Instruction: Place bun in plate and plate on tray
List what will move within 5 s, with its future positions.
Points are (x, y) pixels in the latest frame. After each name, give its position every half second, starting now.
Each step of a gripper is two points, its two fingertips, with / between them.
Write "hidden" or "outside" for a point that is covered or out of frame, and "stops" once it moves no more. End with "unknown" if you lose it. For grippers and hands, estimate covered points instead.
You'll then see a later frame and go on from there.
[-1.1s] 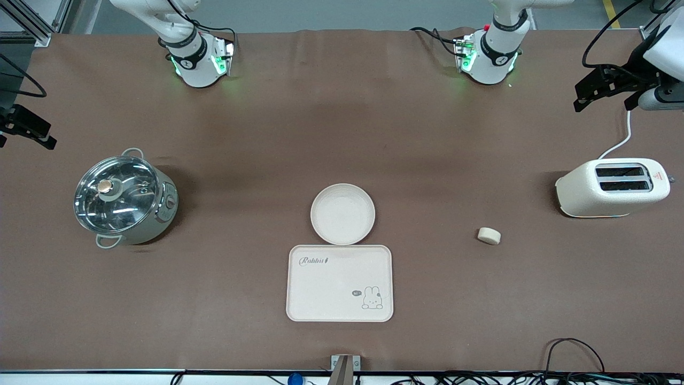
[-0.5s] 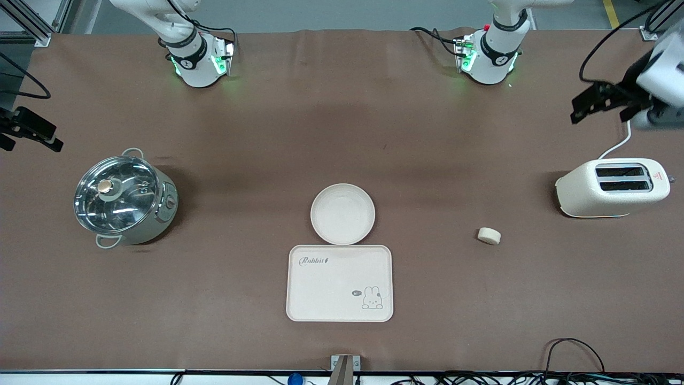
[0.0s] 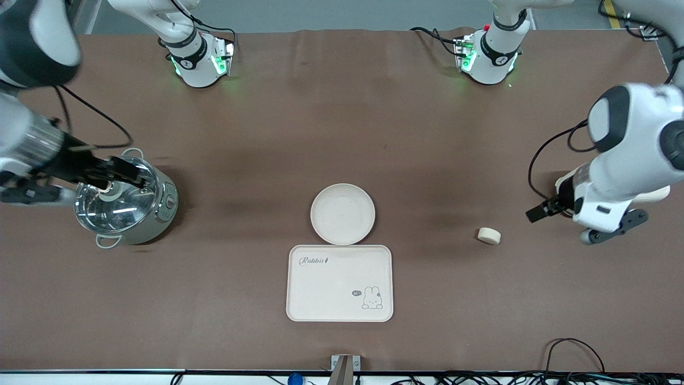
small white bun: (488, 235) (488, 235) (488, 235) (486, 236) (445, 234) (370, 221) (353, 222) (354, 224) (350, 248) (352, 275) (346, 287)
round cream plate: (343, 214) (343, 214) (343, 214) (343, 214) (343, 214) (343, 214) (344, 217) (344, 222) (342, 246) (344, 273) (339, 285)
robot's left gripper: (531, 217)/(561, 203) (502, 244)/(520, 223) (489, 252)/(504, 232) (483, 248)/(491, 237) (450, 244)/(453, 239) (363, 223)/(368, 216) (345, 228)/(357, 212) (366, 245)/(383, 222) (480, 223)/(510, 203) (582, 166)/(624, 157) (624, 108)/(675, 104)
robot's right gripper: (110, 186)/(144, 185) (188, 206)/(218, 206) (238, 207)/(264, 208) (271, 207)/(296, 208) (291, 207)/(315, 210) (304, 212)/(319, 213) (314, 213)/(315, 213) (313, 217)/(315, 217) (307, 240)/(308, 240) (314, 266)/(315, 266) (308, 276)/(309, 276)

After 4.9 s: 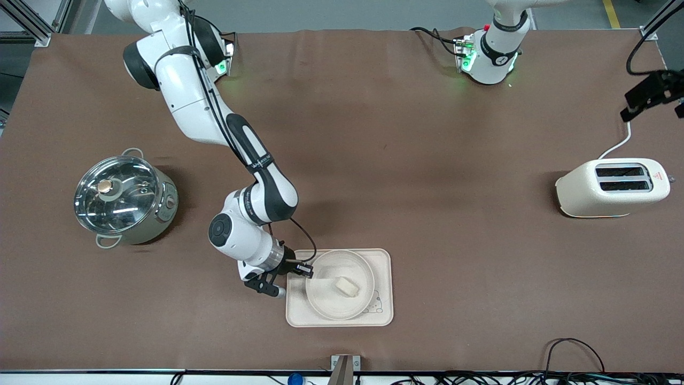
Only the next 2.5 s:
robot's left gripper: (624, 118)/(675, 114) (616, 102)/(666, 99) (613, 104)/(662, 101) stops
robot's right gripper: (309, 275)/(310, 275) (302, 277)/(309, 279) (286, 278)/(305, 285) (240, 269)/(264, 276) (162, 231)/(193, 233) (68, 175)/(106, 176)

